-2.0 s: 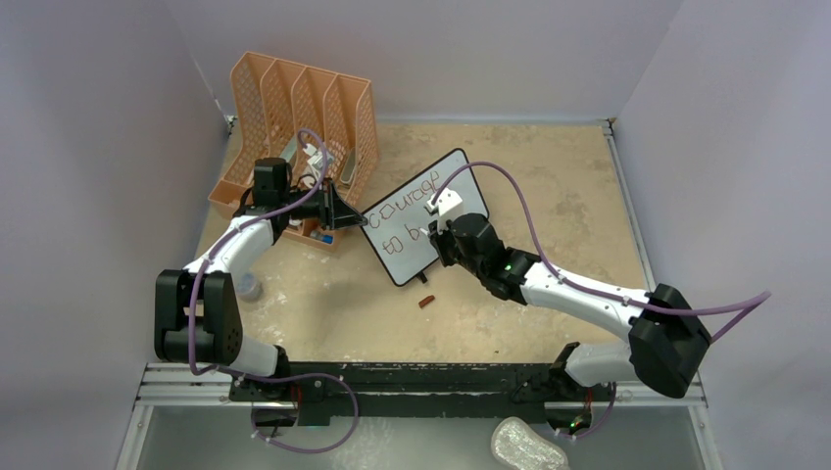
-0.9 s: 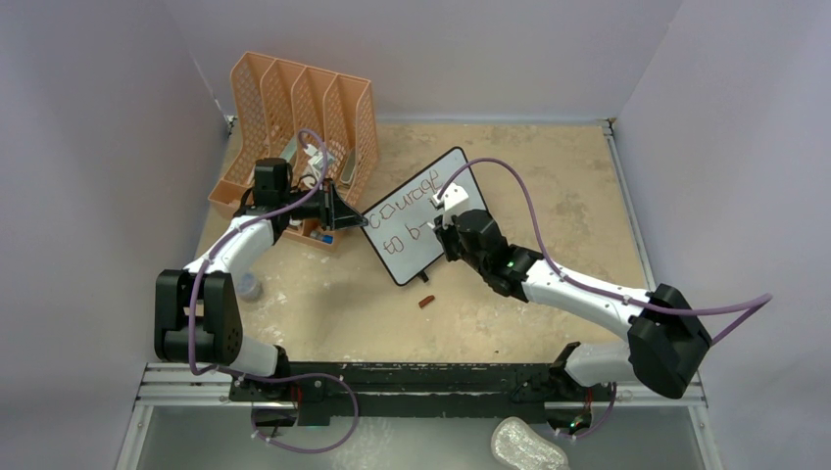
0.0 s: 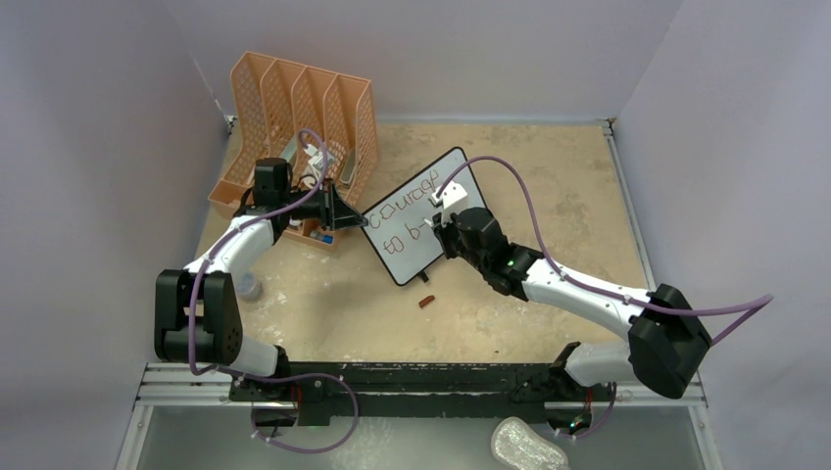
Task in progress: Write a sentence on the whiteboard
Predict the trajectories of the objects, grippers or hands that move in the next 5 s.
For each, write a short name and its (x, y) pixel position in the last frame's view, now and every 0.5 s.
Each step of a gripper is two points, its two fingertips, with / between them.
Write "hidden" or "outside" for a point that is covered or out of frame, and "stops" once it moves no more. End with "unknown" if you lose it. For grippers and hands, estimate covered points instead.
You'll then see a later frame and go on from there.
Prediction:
white marker with red tip: (439, 229) (436, 230) (434, 233) (434, 237) (436, 241) (441, 239) (449, 232) (460, 222) (455, 218) (449, 216) (445, 213)
robot's right gripper: (436, 229)/(439, 228) (434, 231)/(436, 229) (432, 233)/(434, 232) (433, 237)/(435, 235) (435, 242)/(437, 241) (439, 240)/(441, 239) (442, 236)/(444, 235) (456, 224)/(459, 223) (453, 219)/(456, 217) (447, 216)/(449, 215) (445, 213)/(447, 211)

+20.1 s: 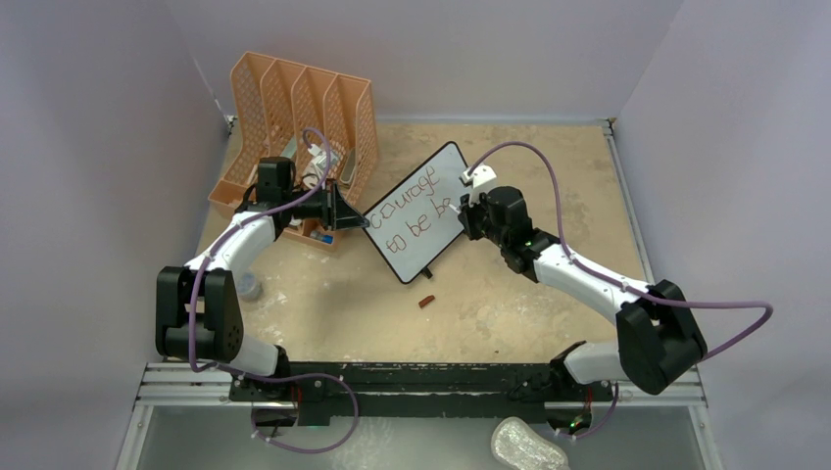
robot's right gripper: (459, 215)/(461, 214) (459, 216)/(461, 215) (462, 212)/(464, 211) (461, 203)/(463, 202) (458, 197)/(461, 196) (459, 198)/(461, 196) (460, 205)/(463, 204) (463, 213)/(465, 212) (465, 213)/(467, 211) (471, 207)/(474, 205) (477, 212)/(480, 211)

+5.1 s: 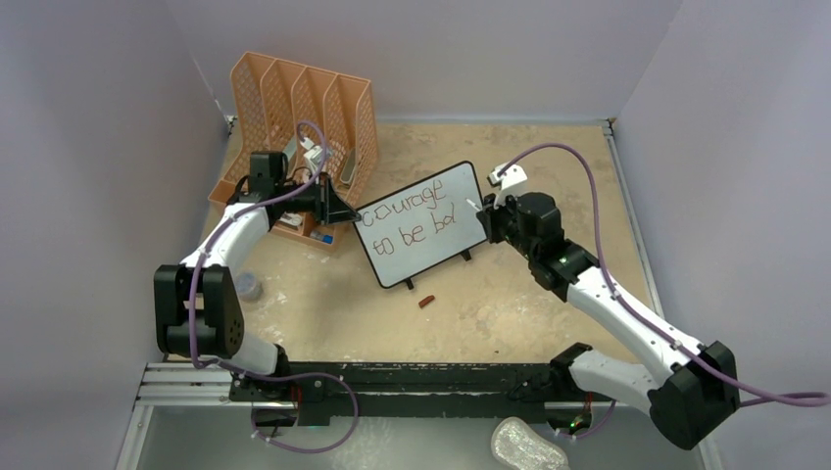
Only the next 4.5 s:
white marker with red tip: (479, 210) (479, 219) (476, 223) (475, 223) (475, 225) (474, 226) (473, 225) stops
robot's right gripper: (479, 212)/(481, 211) (474, 224)/(477, 223) (473, 223)/(476, 222) (471, 223)/(473, 222) (470, 225)/(473, 225) (470, 226)/(473, 225) (469, 224)/(471, 223) stops

